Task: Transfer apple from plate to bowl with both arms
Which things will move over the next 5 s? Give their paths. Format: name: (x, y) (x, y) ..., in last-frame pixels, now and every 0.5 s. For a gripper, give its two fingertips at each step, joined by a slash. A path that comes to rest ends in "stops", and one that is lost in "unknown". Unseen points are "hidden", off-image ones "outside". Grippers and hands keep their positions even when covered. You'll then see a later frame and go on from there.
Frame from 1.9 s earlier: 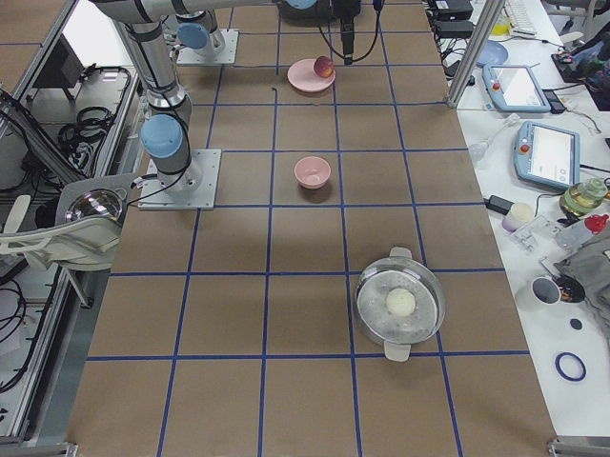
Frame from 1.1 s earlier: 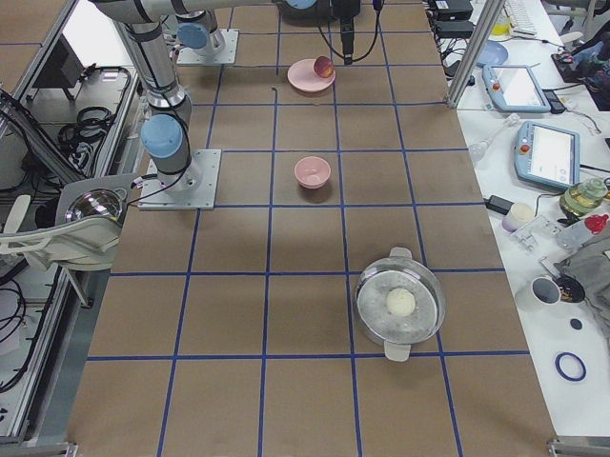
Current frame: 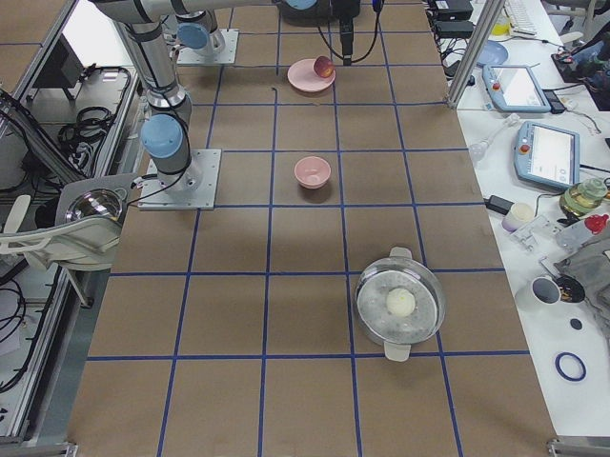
small pink bowl: (313, 172) (313, 172) (313, 172) (313, 172) (313, 172) (313, 172) (313, 171) (315, 169) (322, 150) (318, 136) (315, 121)
robot's left gripper: outside outside outside outside outside outside outside (325, 3)/(328, 15) (326, 29)/(331, 40) (317, 49)/(327, 60) (318, 56)/(329, 67)
robot's right gripper: (347, 47)/(348, 65) (343, 50)/(344, 67) (341, 56)/(342, 73) (340, 89)/(342, 109) (332, 137)/(335, 160) (318, 163)/(320, 184) (311, 179)/(312, 192) (313, 185)/(313, 186) (326, 158)/(326, 159) (319, 128)/(319, 129) (313, 123)/(313, 127)

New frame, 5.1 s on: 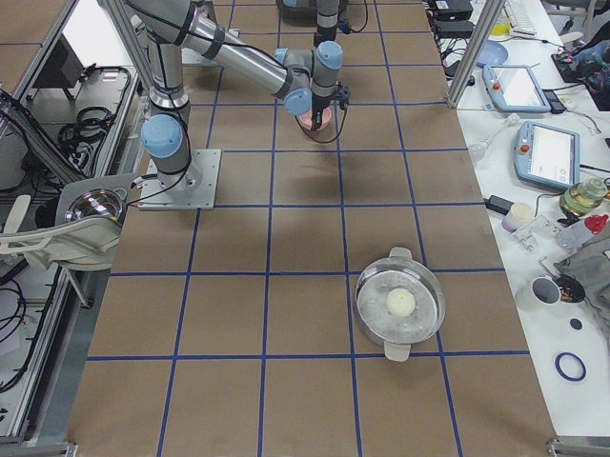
red apple: hidden (323, 66) (323, 67) (322, 74) (320, 84) (318, 98) (316, 109) (312, 116) stops
robot's left gripper: (318, 58)/(329, 69) (318, 62)/(326, 71) (321, 61)/(325, 70) (321, 67)/(323, 77) (317, 80)/(321, 89) (315, 95)/(319, 103) (318, 101)/(321, 110) (317, 102)/(320, 112) (318, 98)/(321, 109) (324, 55)/(325, 67) (320, 5)/(321, 16)
robot's right gripper: (313, 121)/(314, 129) (334, 98)/(336, 116) (346, 53)/(348, 70) (344, 44)/(346, 61) (336, 43)/(338, 61) stops

